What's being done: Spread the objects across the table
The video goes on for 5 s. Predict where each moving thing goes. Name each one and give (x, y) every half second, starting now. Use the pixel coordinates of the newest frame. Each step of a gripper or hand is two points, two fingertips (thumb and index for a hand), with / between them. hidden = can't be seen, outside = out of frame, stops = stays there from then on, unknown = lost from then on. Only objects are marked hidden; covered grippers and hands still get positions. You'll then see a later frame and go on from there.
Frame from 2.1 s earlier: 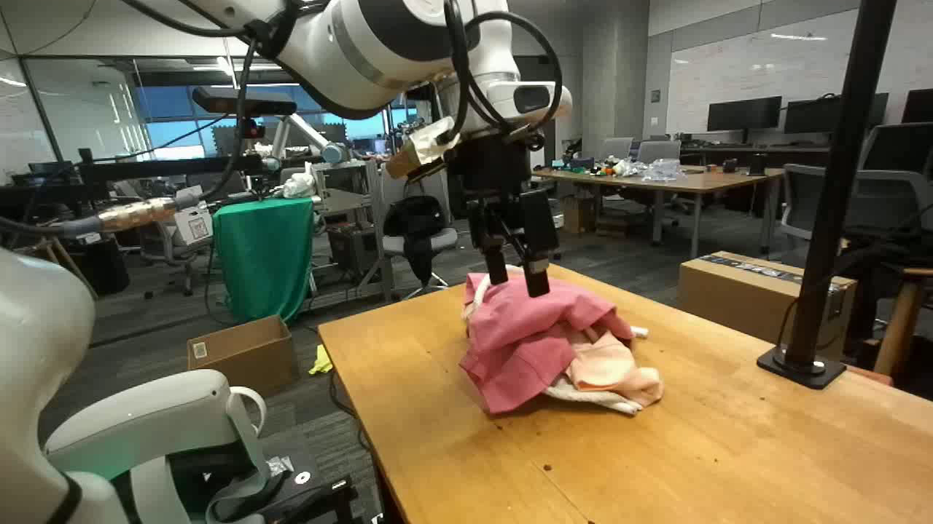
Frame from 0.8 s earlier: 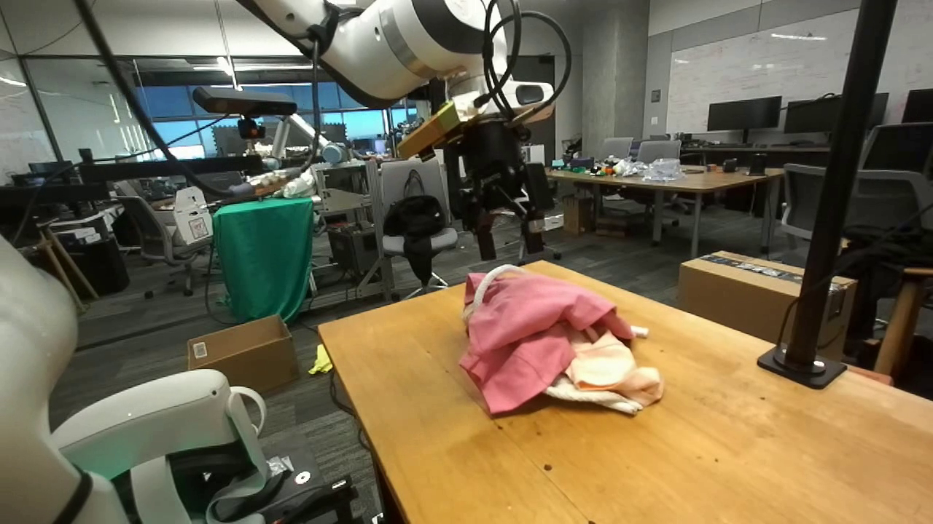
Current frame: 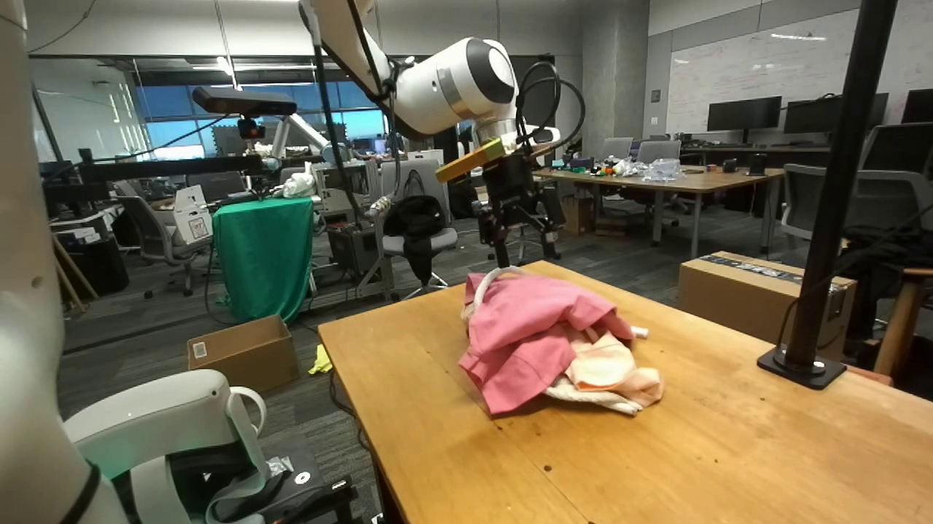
white rope: (536, 303) (536, 303) (536, 303) (536, 303) (536, 303) (536, 303) (536, 302) (537, 294) (538, 283) (540, 270) (555, 221)
gripper: (551, 258)/(508, 267) (563, 263)/(521, 273) (567, 246)/(527, 257) (557, 244)/(518, 251) (556, 266)/(518, 270) (558, 275)/(519, 279) (554, 283)/(520, 287) (542, 287)/(530, 288) (540, 280)/(535, 281) (555, 251)/(551, 253) (579, 183)/(575, 186)

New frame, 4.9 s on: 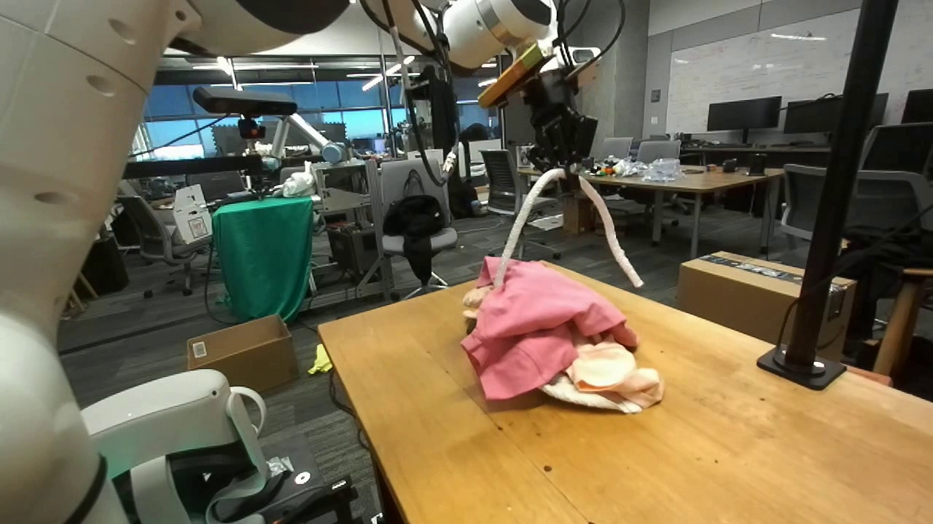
white rope: (554, 227) (563, 181) (571, 128) (596, 97) (758, 240) (806, 247) hidden hidden hidden hidden hidden
gripper: (577, 191)/(572, 193) (597, 133)/(592, 136) (608, 52)/(603, 57) outside/(647, 0) outside outside outside outside outside (773, 235)/(689, 251) (594, 249)/(541, 255)

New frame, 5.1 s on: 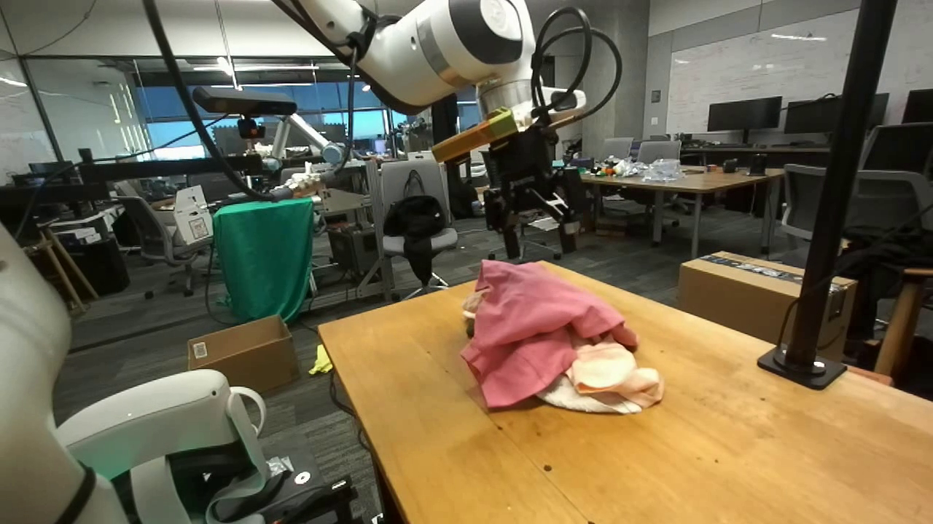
pink cloth: (535, 326) (535, 326) (535, 326) (535, 326) (536, 327) (536, 327) (555, 304) (575, 279) (616, 261) (749, 274) (828, 306)
gripper: (569, 252)/(517, 258) (519, 264)/(469, 269) (518, 286)/(470, 296) (536, 263)/(490, 277) (546, 253)/(502, 270) (555, 268)/(521, 282) (553, 273)/(545, 277) (582, 248)/(580, 250) (662, 153)/(659, 156) (763, 90)/(759, 95) (928, 78)/(920, 83)

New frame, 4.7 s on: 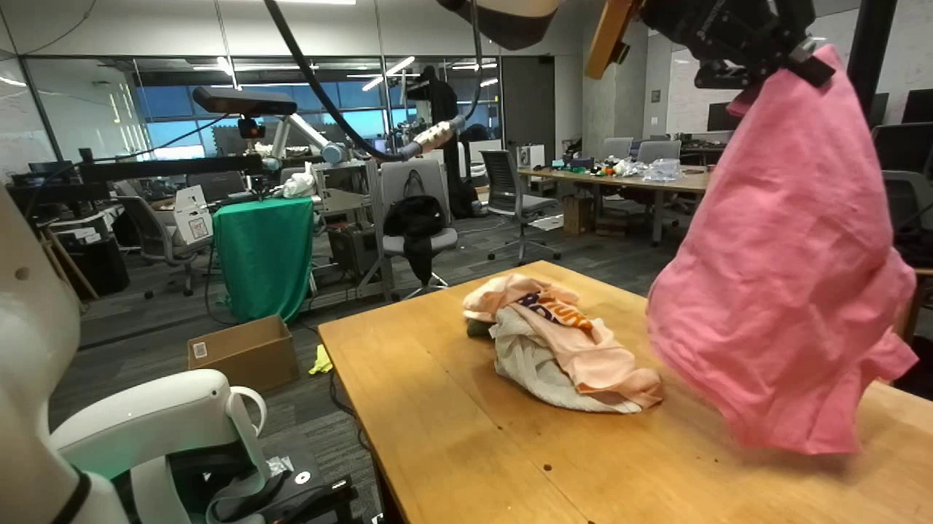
pink cloth: (784, 277) (866, 331) (865, 382) (851, 410) (848, 417) stops
gripper: (830, 78)/(825, 83) outside outside (896, 319)/(874, 319) (856, 299)/(790, 304) (688, 263)/(635, 274) (589, 286)/(543, 292) (554, 288)/(507, 292) (537, 255)/(489, 257) (522, 249)/(473, 248) (531, 278)/(480, 279)

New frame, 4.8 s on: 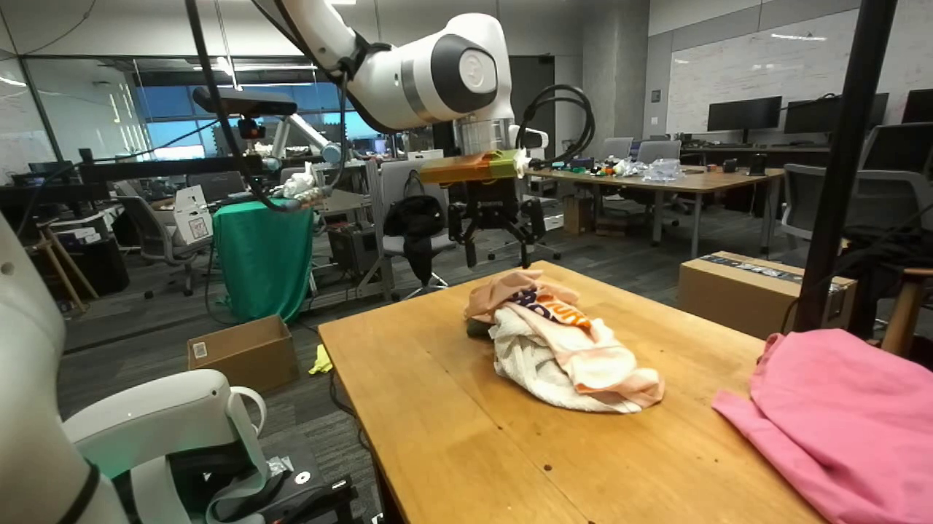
peach printed shirt: (570, 336) (571, 337) (571, 339) (573, 339) (574, 338) (572, 316) (583, 238) (598, 181) (603, 170) (585, 191) (564, 200)
gripper: (526, 267)/(475, 266) (539, 288)/(488, 290) (544, 293)/(499, 296) (539, 294)/(523, 295) (539, 288)/(534, 289) (552, 241)/(547, 242) (579, 144)/(574, 147) (599, 60)/(594, 64) (609, 30)/(605, 34) (593, 75)/(589, 79) (568, 103)/(565, 106)

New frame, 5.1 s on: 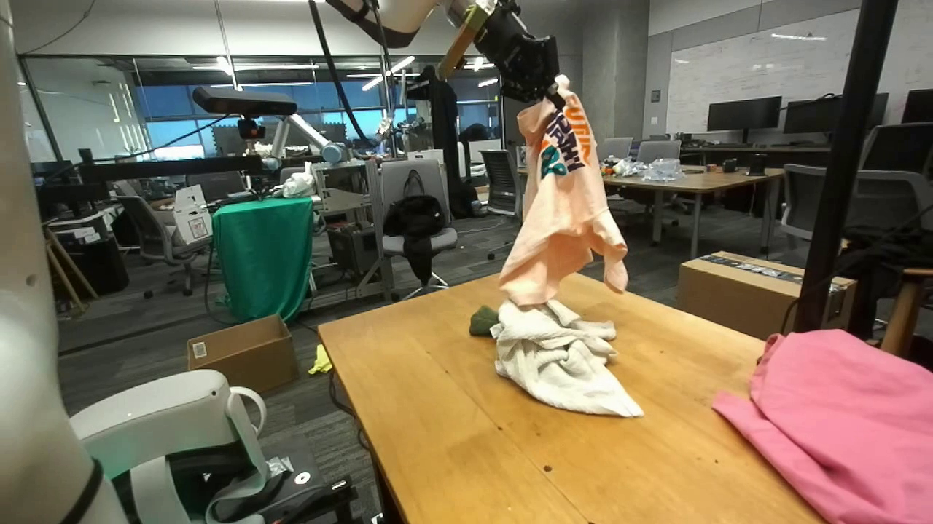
peach printed shirt: (561, 201) (546, 193) (547, 206) (549, 225) (550, 249) (546, 261) (547, 274) stops
human hand: outside outside outside outside (67, 66)/(101, 76) (34, 52)/(83, 63) outside outside outside outside outside
gripper: (563, 104)/(560, 107) (546, 110)/(543, 112) (544, 124)/(541, 126) (558, 152)/(555, 154) (551, 201)/(548, 203) (536, 205)/(525, 208) (547, 183)/(514, 193) (570, 153)/(528, 167) (564, 121)/(520, 136) (550, 120)/(507, 135) (579, 137)/(534, 152)

